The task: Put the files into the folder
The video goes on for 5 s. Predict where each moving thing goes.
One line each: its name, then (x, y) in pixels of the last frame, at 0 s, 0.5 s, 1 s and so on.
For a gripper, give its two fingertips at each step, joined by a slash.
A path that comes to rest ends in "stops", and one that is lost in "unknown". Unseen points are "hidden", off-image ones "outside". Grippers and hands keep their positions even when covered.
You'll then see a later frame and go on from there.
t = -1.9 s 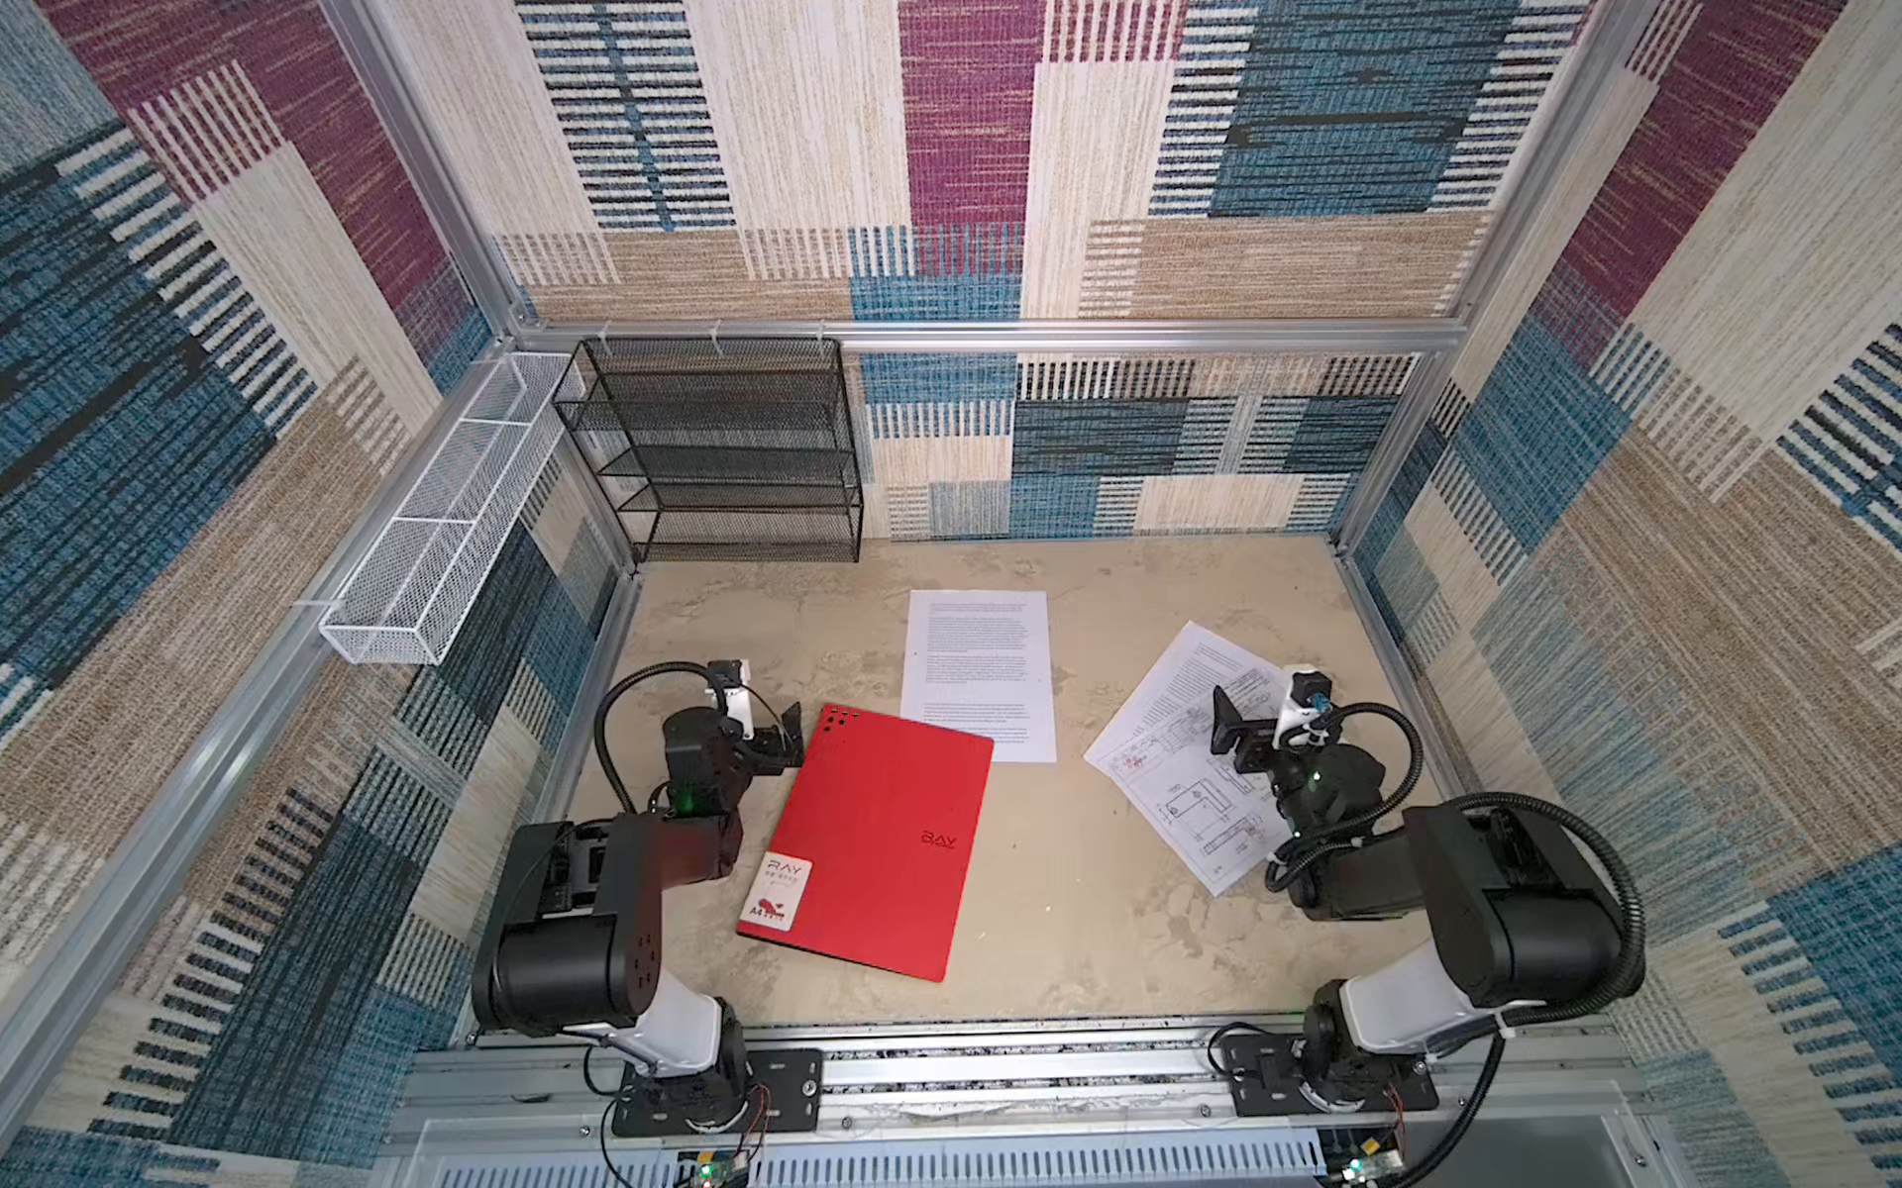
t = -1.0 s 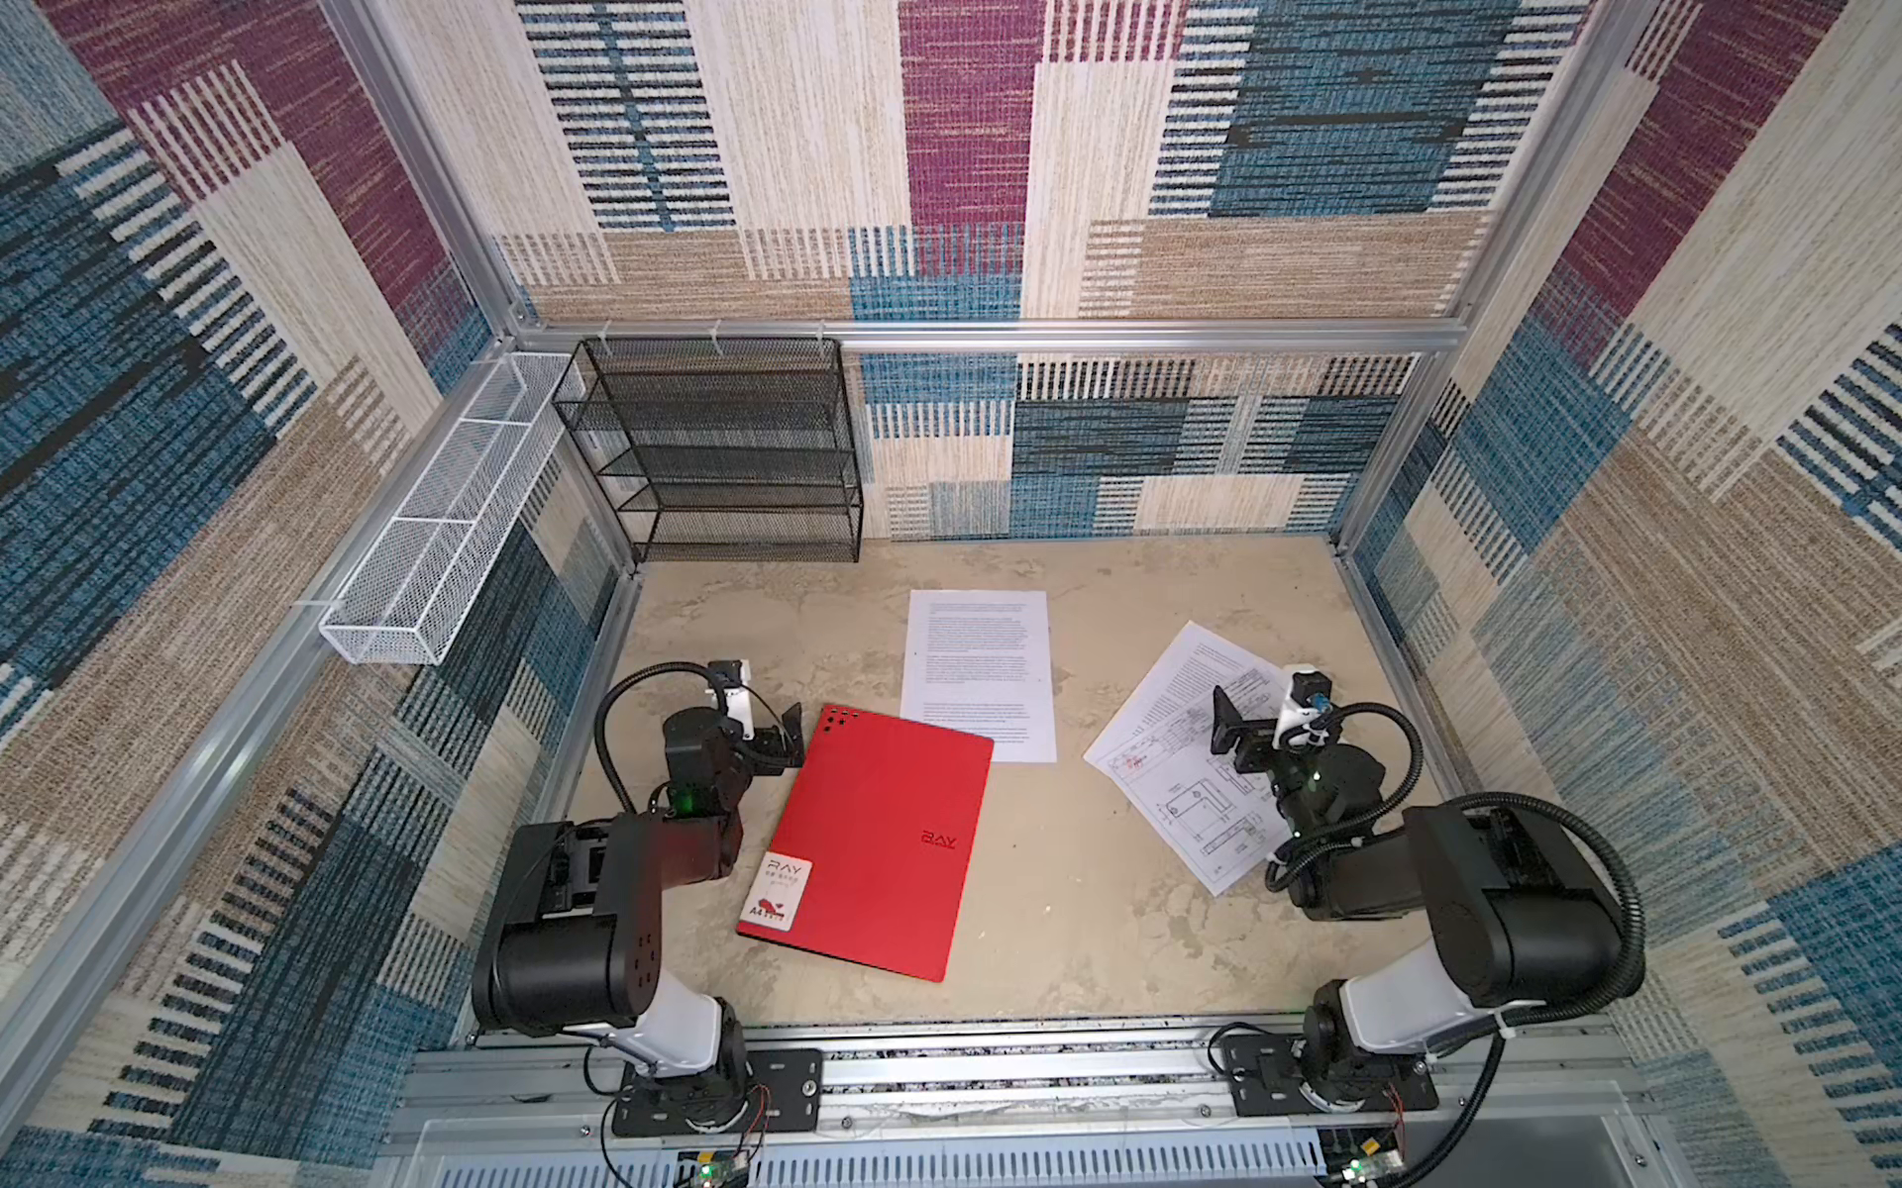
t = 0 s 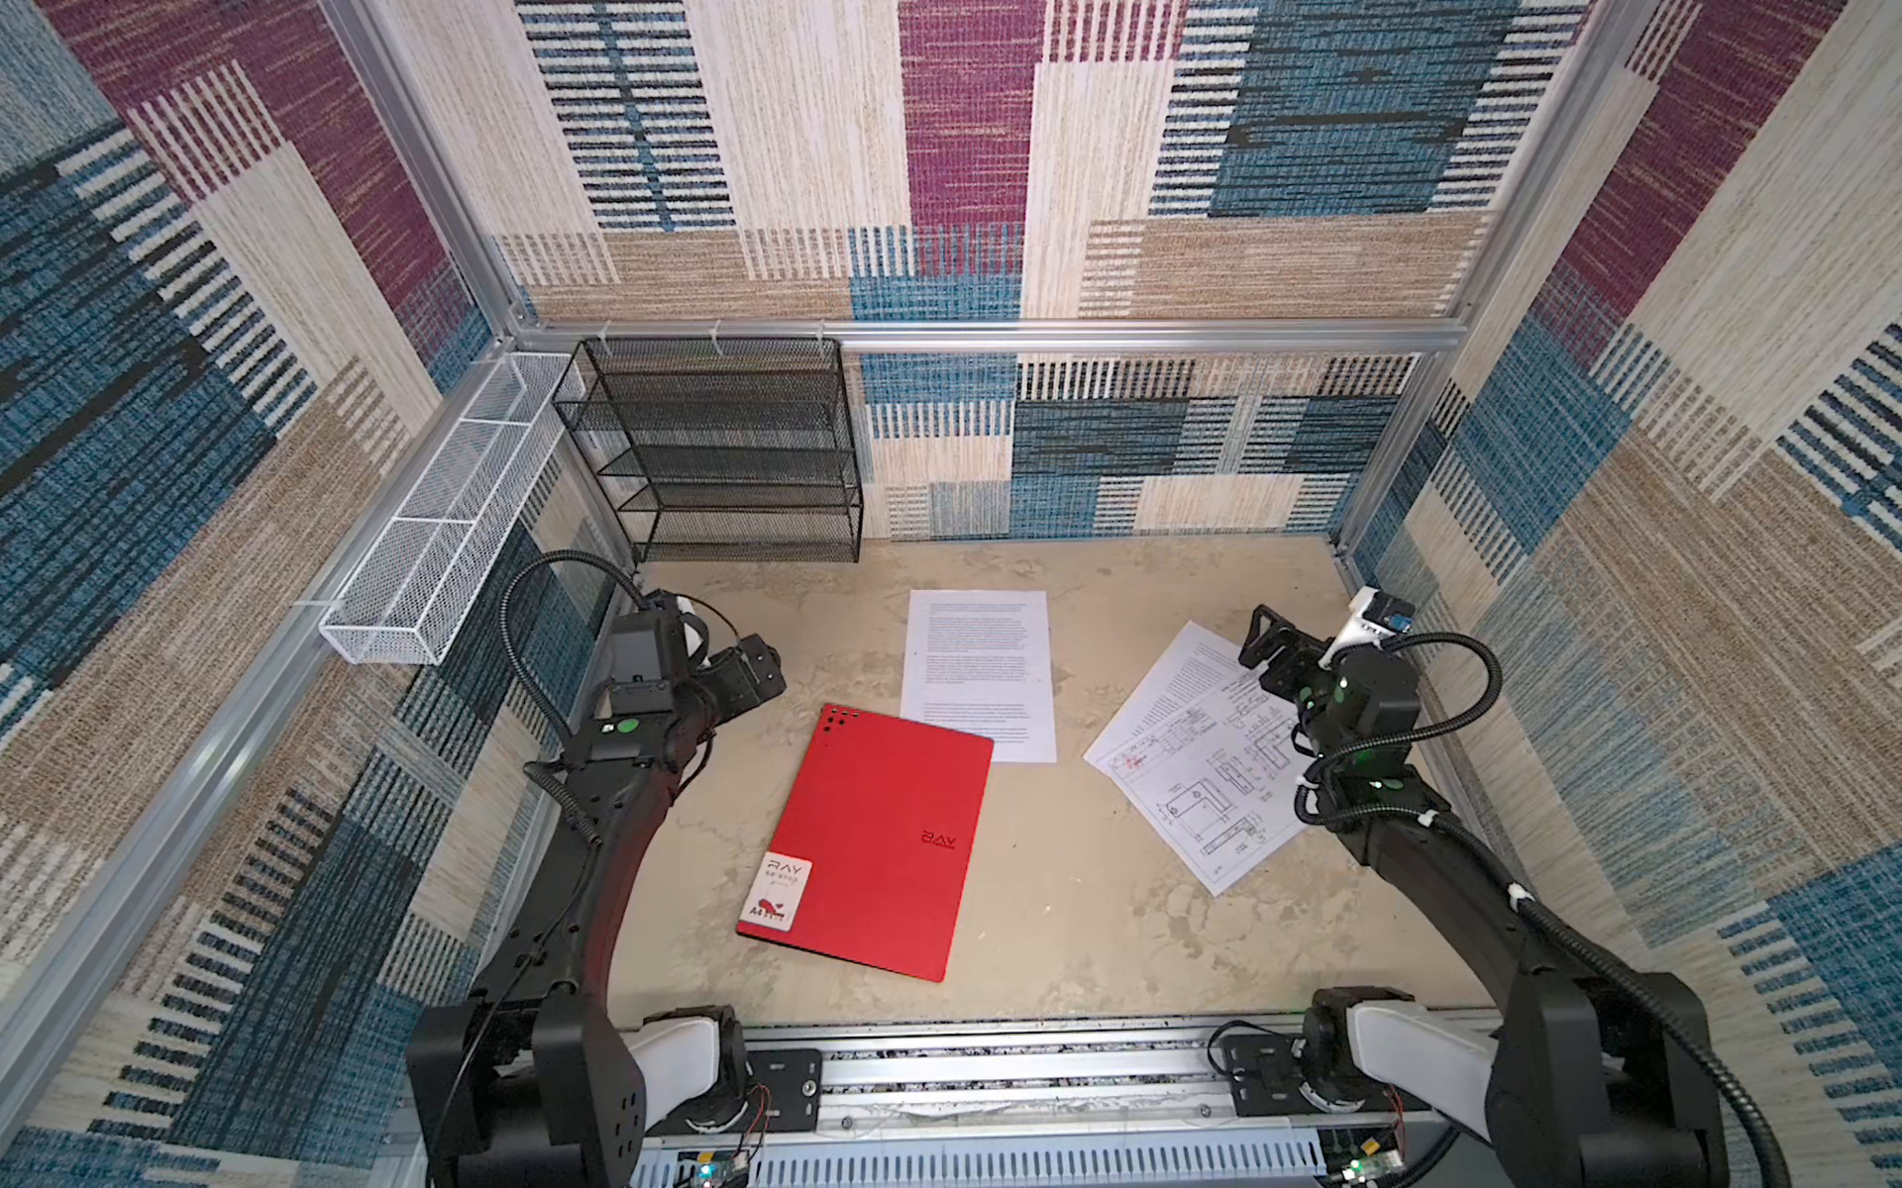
red folder with black interior: (871, 838) (871, 838) (871, 838) (915, 824) (990, 801) (1004, 796) stops
white sheet with printed text: (978, 674) (978, 674) (978, 674) (986, 659) (999, 635) stops
robot's left gripper: (706, 690)/(773, 655) (741, 849)/(812, 803) (741, 858)/(816, 822) (818, 860)/(891, 834) (904, 842)/(963, 819) (913, 841)/(963, 819) (918, 846)/(961, 826) (923, 844)/(969, 822) (927, 845)/(979, 818) (940, 835)/(997, 804) (954, 827)/(1009, 798)
robot's right gripper: (1257, 610)/(1321, 641) (1106, 734)/(1164, 744) (1081, 772)/(1139, 778) (1066, 776)/(1123, 784) (1032, 786)/(1086, 795) (1037, 777)/(1095, 785) (1033, 767)/(1090, 778) (1030, 732)/(1082, 744) (1041, 764)/(1101, 777) (1047, 801)/(1116, 810) (1037, 797)/(1106, 806)

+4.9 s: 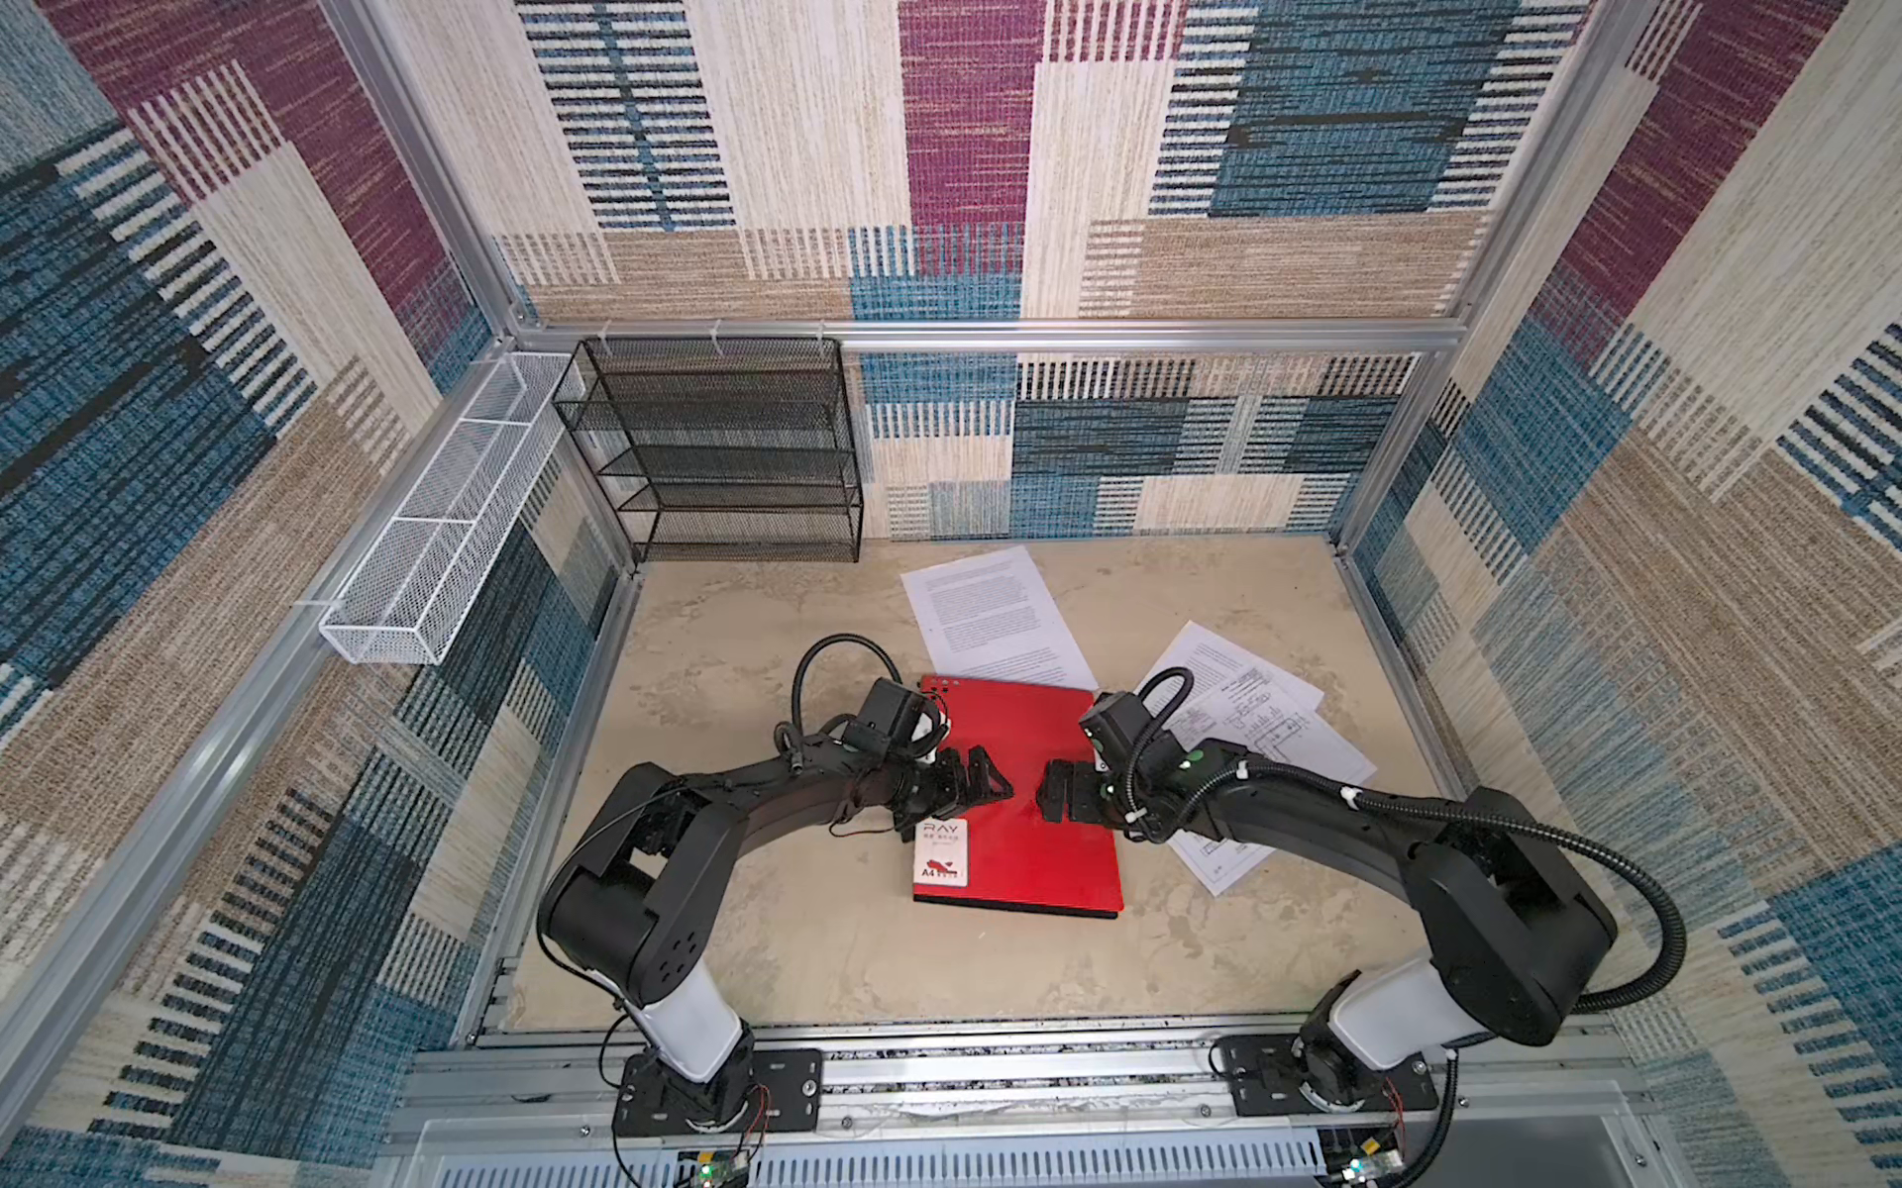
red folder with black interior: (1016, 793) (1022, 790) (1030, 782) (1044, 773) (1062, 755) (1048, 750) (1027, 748) (989, 758) (957, 772) stops
white sheet with technical drawings: (1227, 766) (1230, 766) (1238, 766) (1244, 766) (1265, 784) stops
robot's left gripper: (953, 827)/(1009, 798) (958, 826)/(1011, 797) (973, 819)/(1017, 787) (969, 817)/(1016, 782) (894, 768)/(956, 735) (854, 758)/(925, 732) (857, 769)/(918, 731) (717, 691)/(786, 644) (787, 731)/(845, 698) (857, 802)/(886, 782) (876, 823)/(887, 813)
robot's right gripper: (1037, 798)/(1105, 807) (1055, 770)/(1113, 785) (1047, 753)/(1089, 764) (1068, 745)/(1087, 750) (1088, 722)/(1090, 722) (1051, 703)/(1062, 704) (983, 689)/(1011, 692) (824, 716)/(864, 712) (856, 710)/(901, 699) (942, 779)/(964, 773) (962, 789)/(982, 783)

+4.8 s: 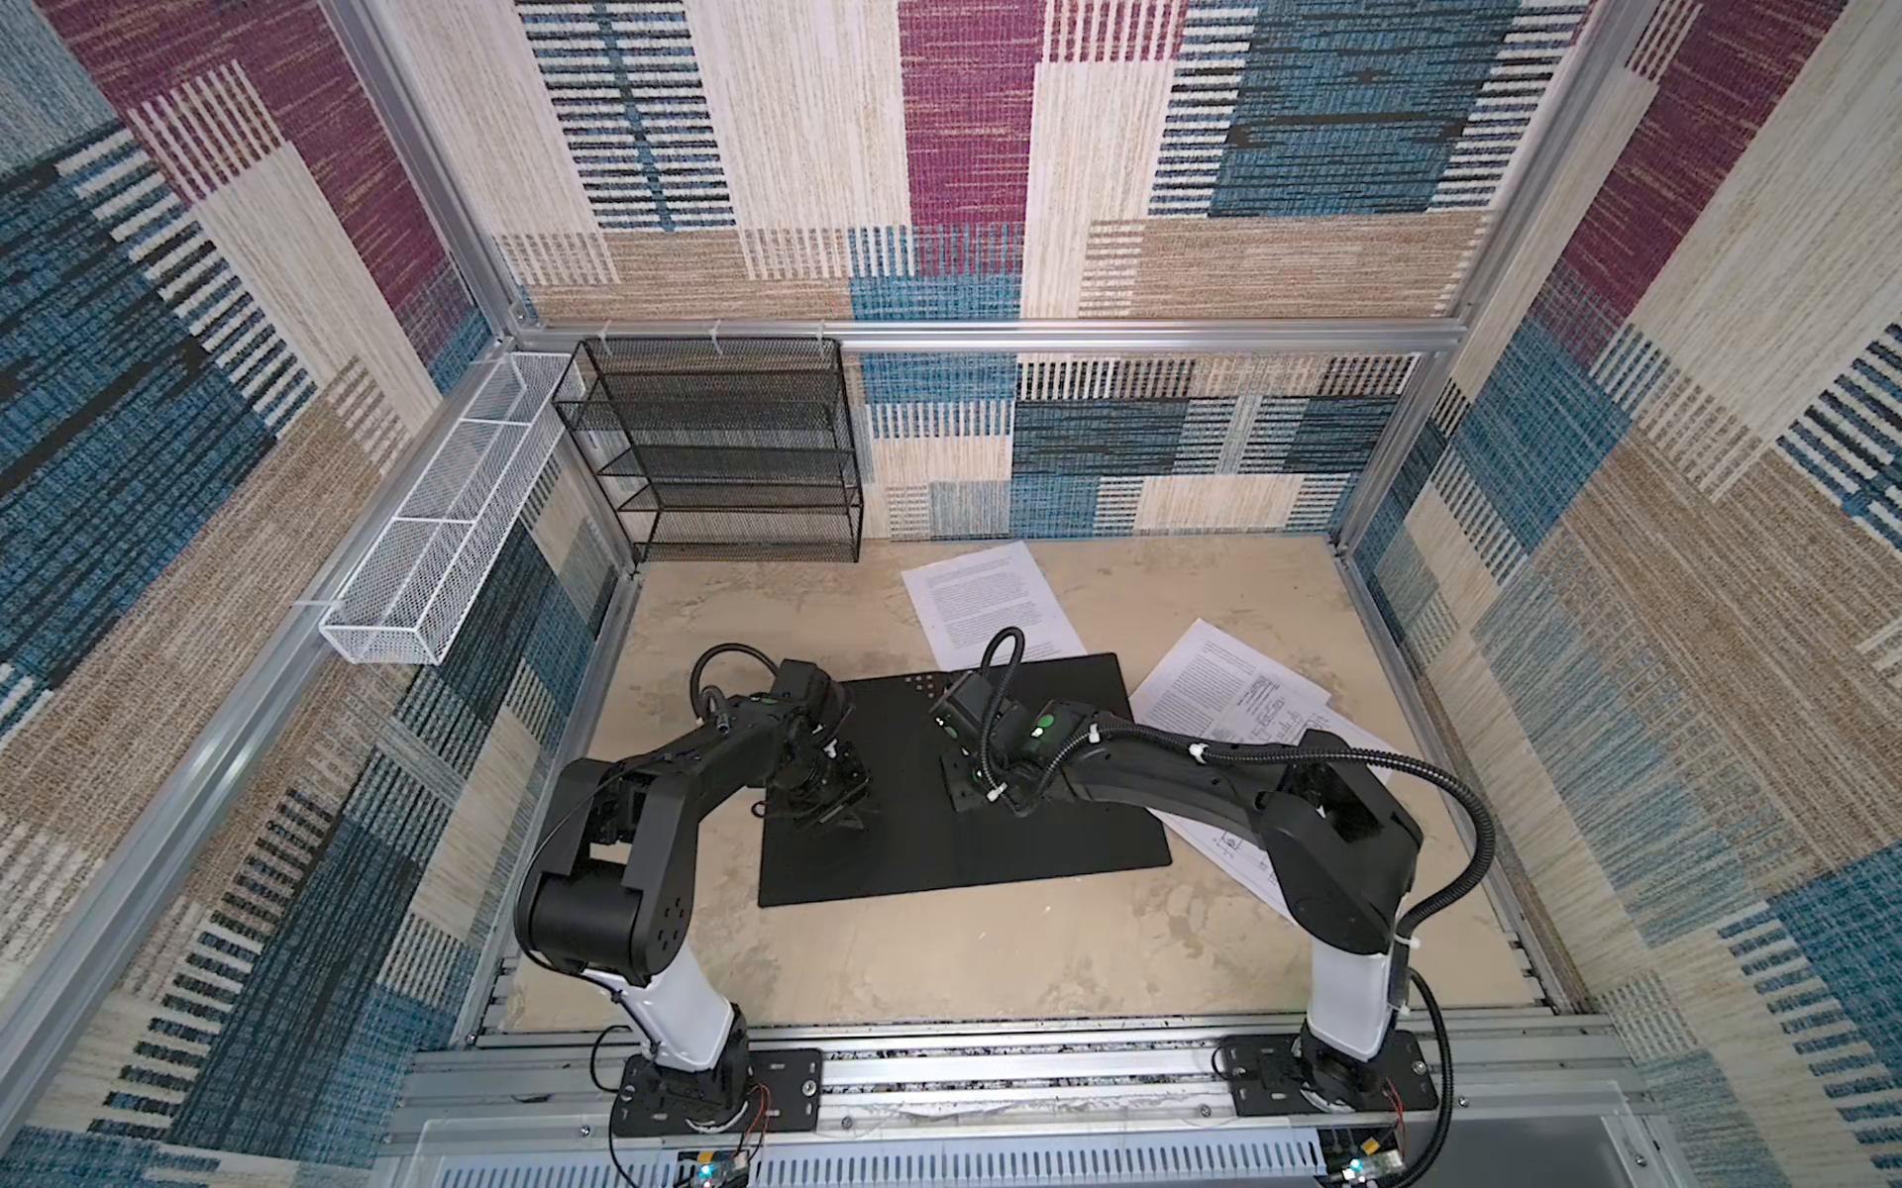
robot's right gripper: (955, 781)/(976, 775) (972, 790)/(991, 784) (980, 782)/(998, 776) (983, 782)/(994, 779) (983, 781)/(989, 780) (983, 791)/(995, 787) stops

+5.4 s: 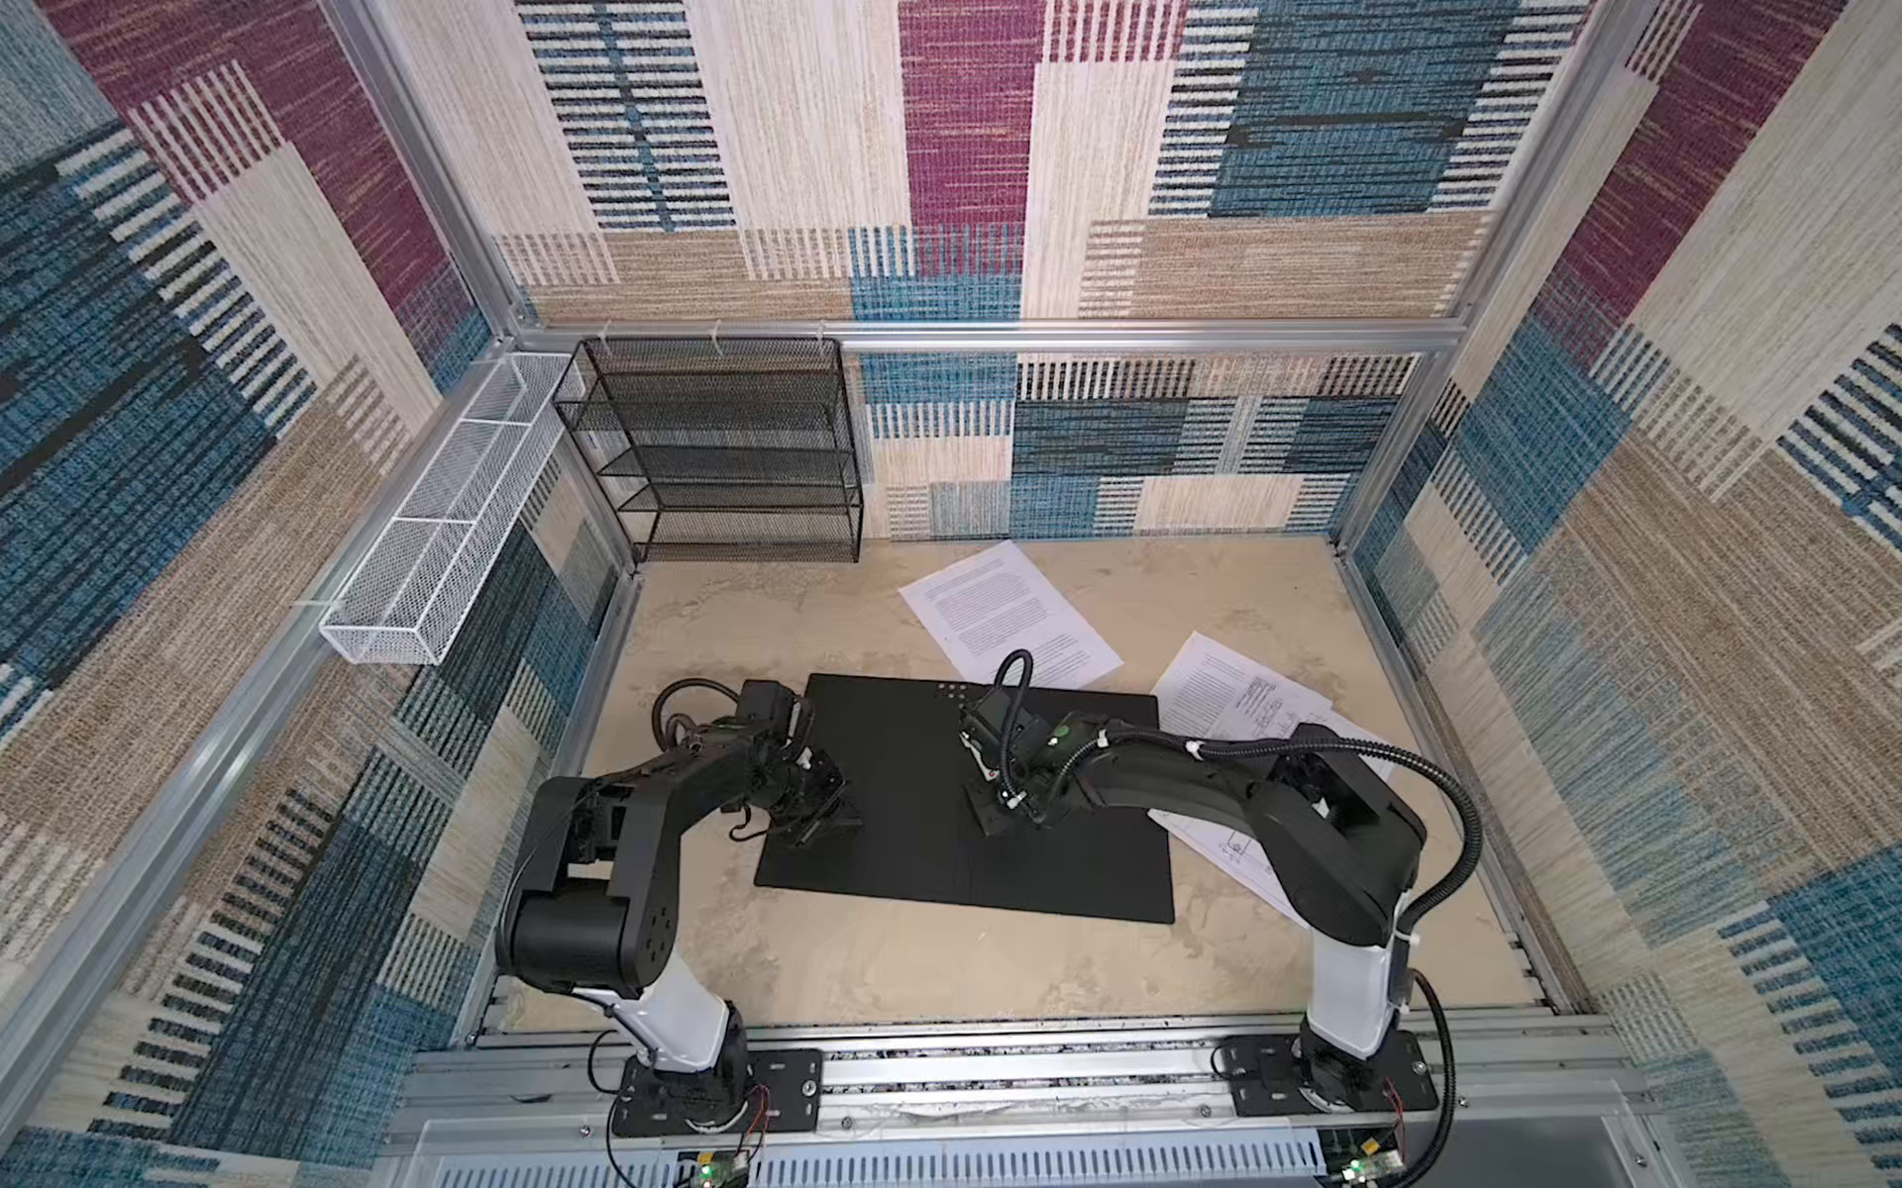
white sheet with printed text: (1010, 624) (1010, 624) (1010, 624) (1010, 624) (1010, 624) (1010, 624) (1007, 621) (1002, 621) (980, 638) stops
robot's left gripper: (855, 826)/(859, 822) (855, 827)/(858, 823) (855, 827)/(858, 823) (856, 827)/(859, 824) (856, 827)/(858, 824) (855, 826)/(857, 824) (853, 826)/(855, 823) (848, 824)/(849, 822) (855, 760)/(869, 747) (920, 741)/(936, 728) (941, 737)/(950, 731)

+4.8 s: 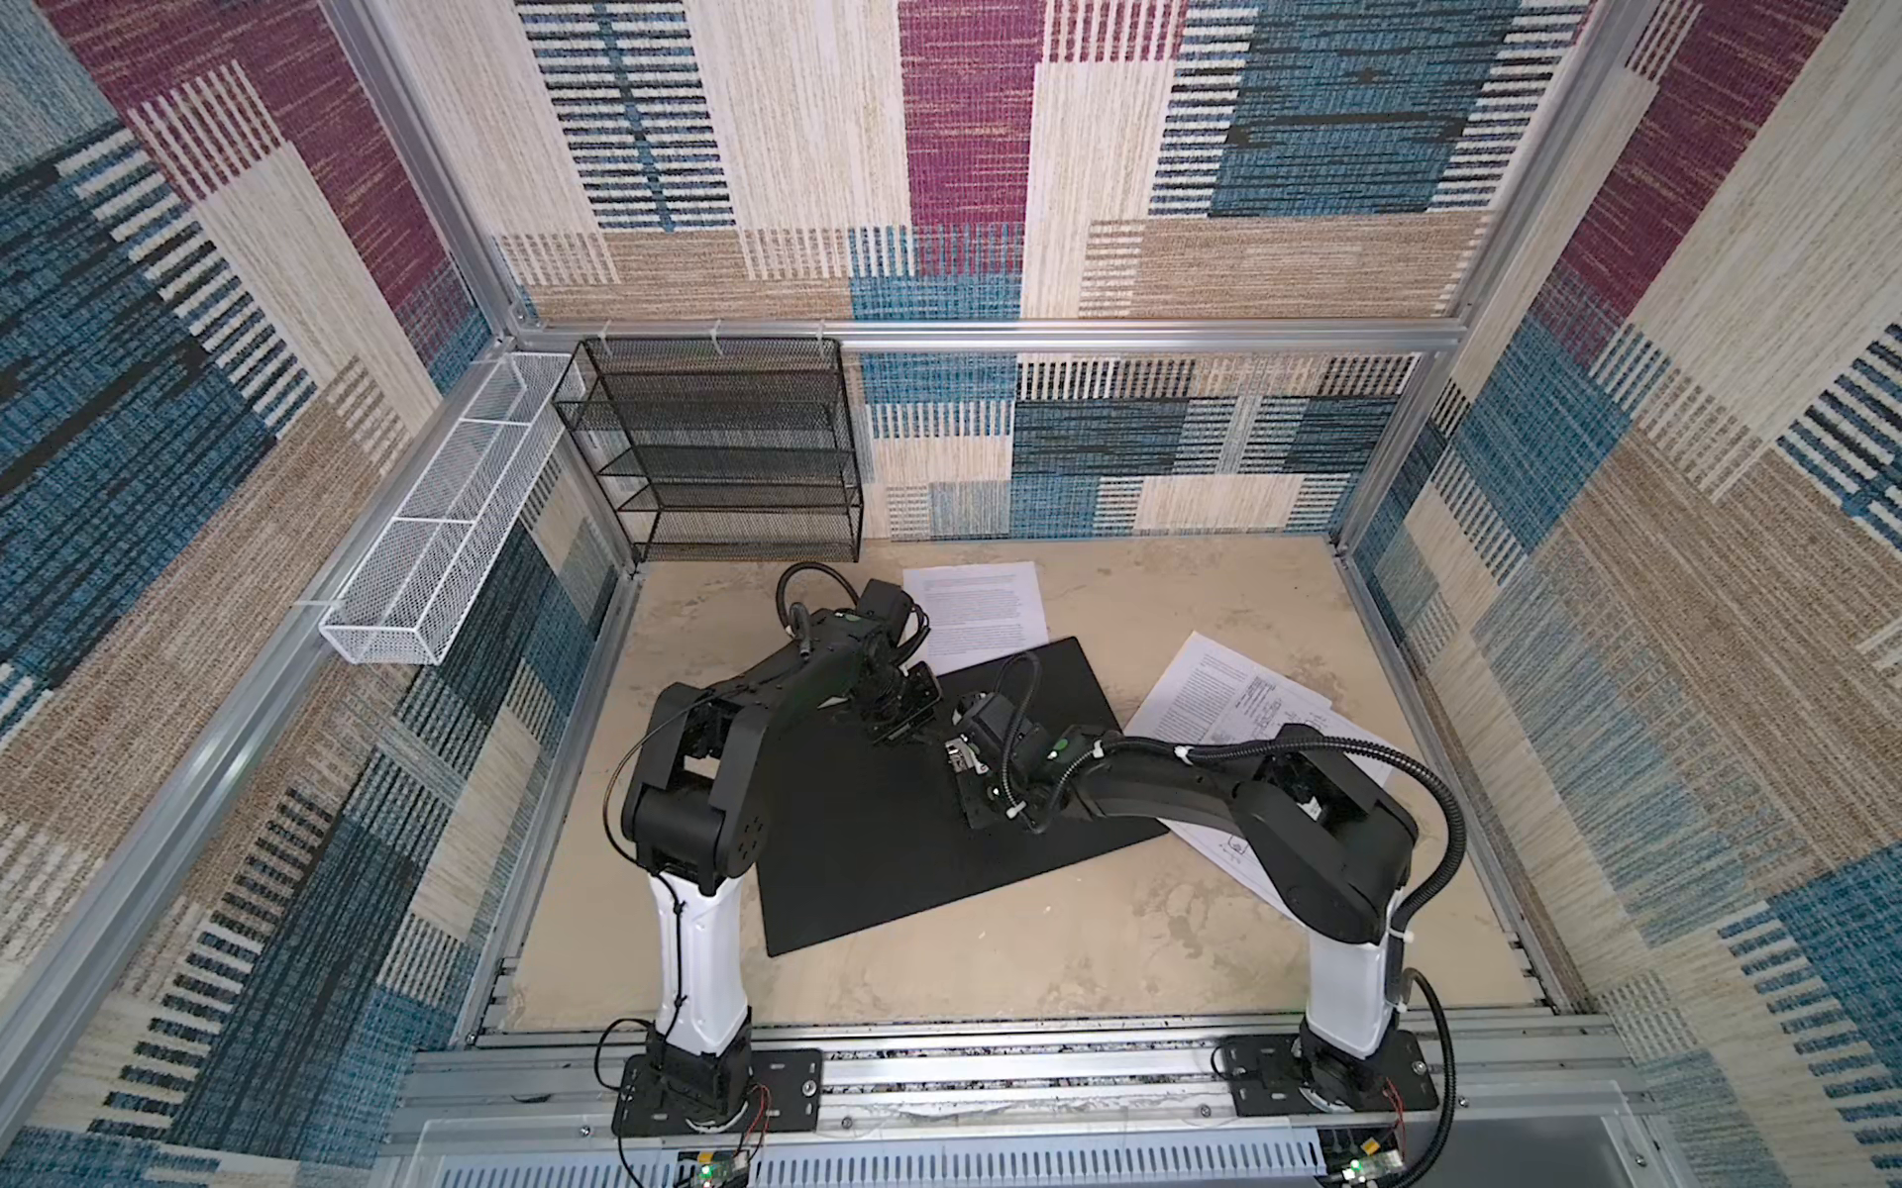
robot's left gripper: (933, 736)/(944, 729) (949, 742)/(952, 740) (949, 748)/(952, 746) (951, 754)/(953, 752) (952, 745)/(963, 739) (953, 758)/(962, 754) stops

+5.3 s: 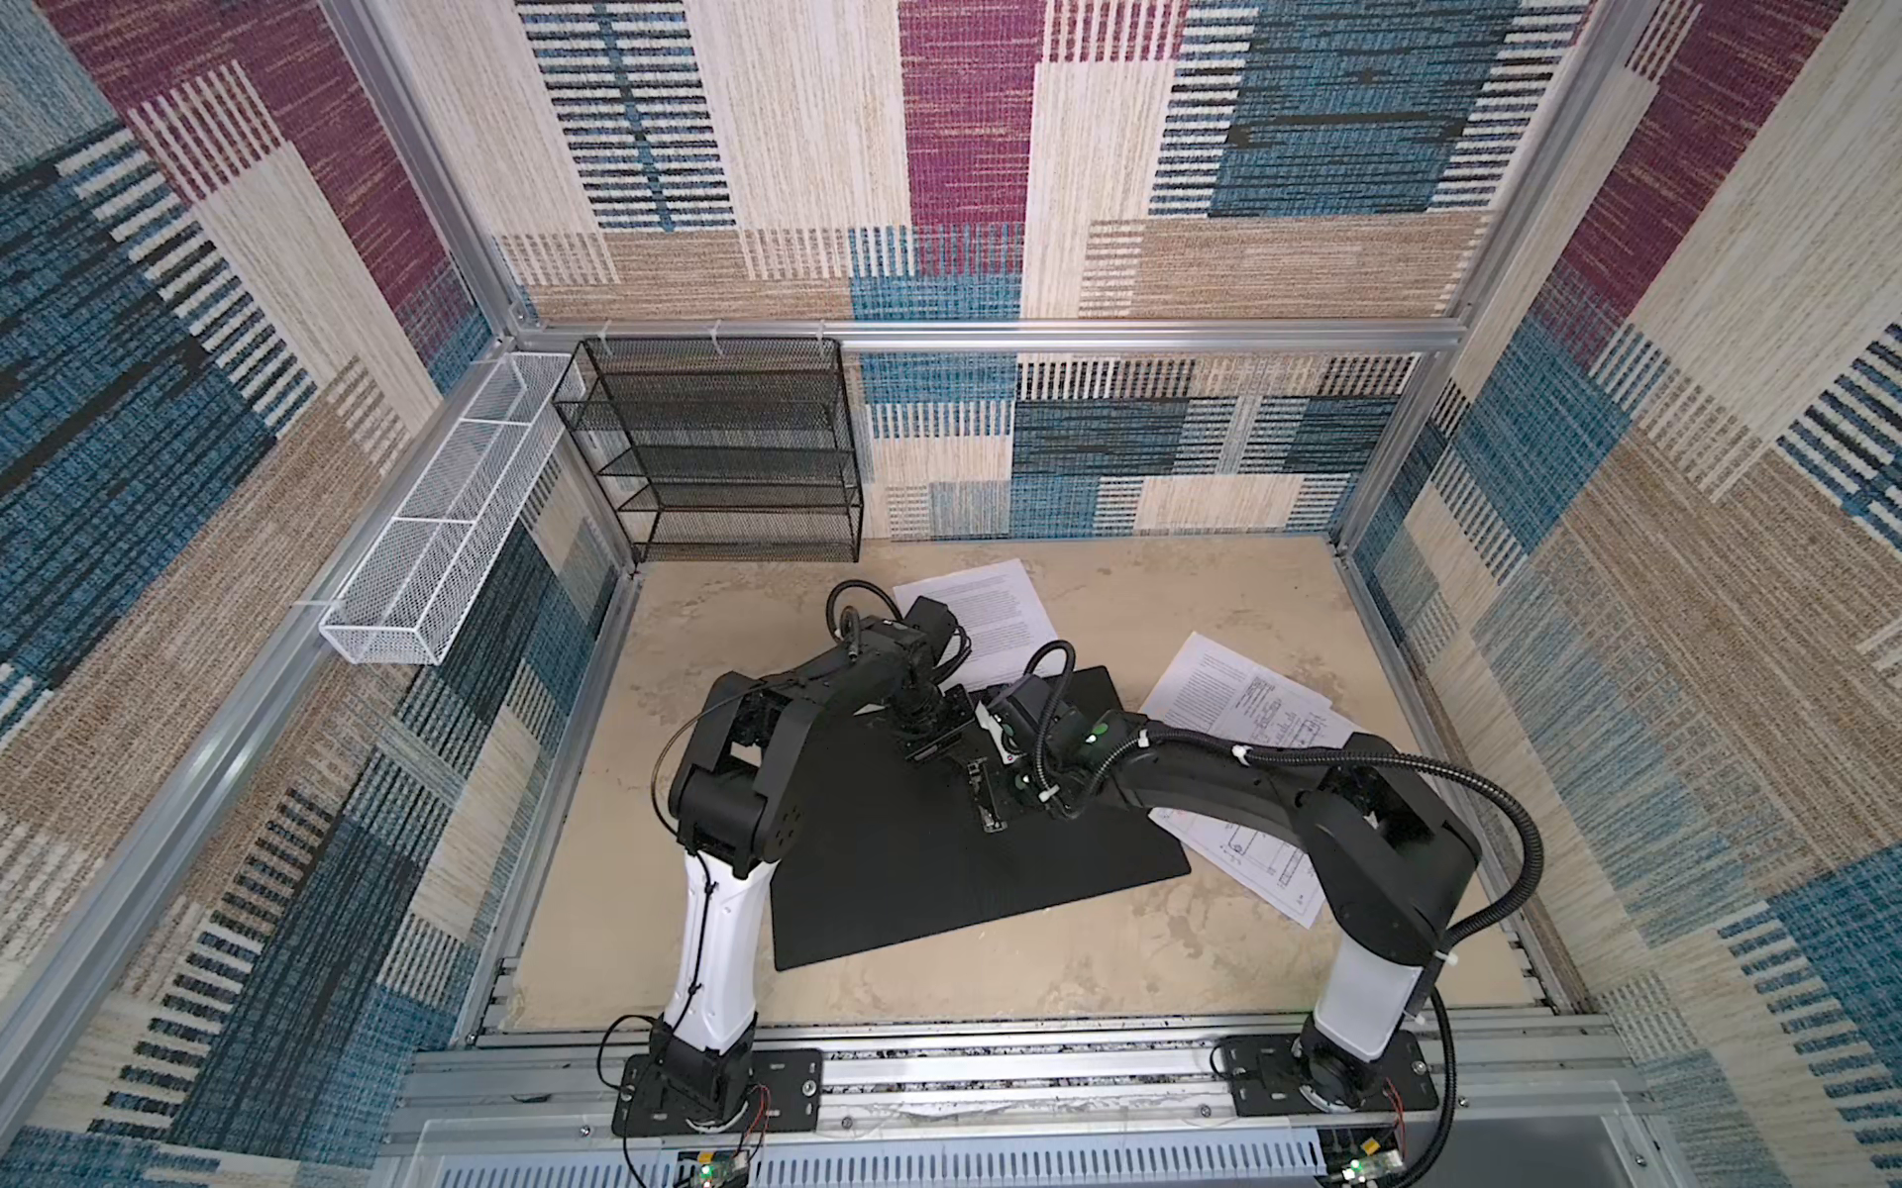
robot's left gripper: (966, 764)/(968, 763) (966, 764)/(968, 764) (967, 766)/(969, 765) (966, 768)/(968, 767) (969, 768)/(971, 767) (964, 698)/(966, 695) (921, 804)/(936, 794) (906, 867)/(921, 856) stops
robot's right gripper: (980, 799)/(995, 795) (982, 818)/(994, 815) (985, 825)/(992, 823) (991, 827)/(997, 826) (979, 778)/(991, 776) (1001, 785)/(1009, 784) (998, 818)/(999, 818) (967, 768)/(968, 768) (994, 822)/(996, 822) (1006, 836)/(1017, 831) (992, 799)/(997, 797)

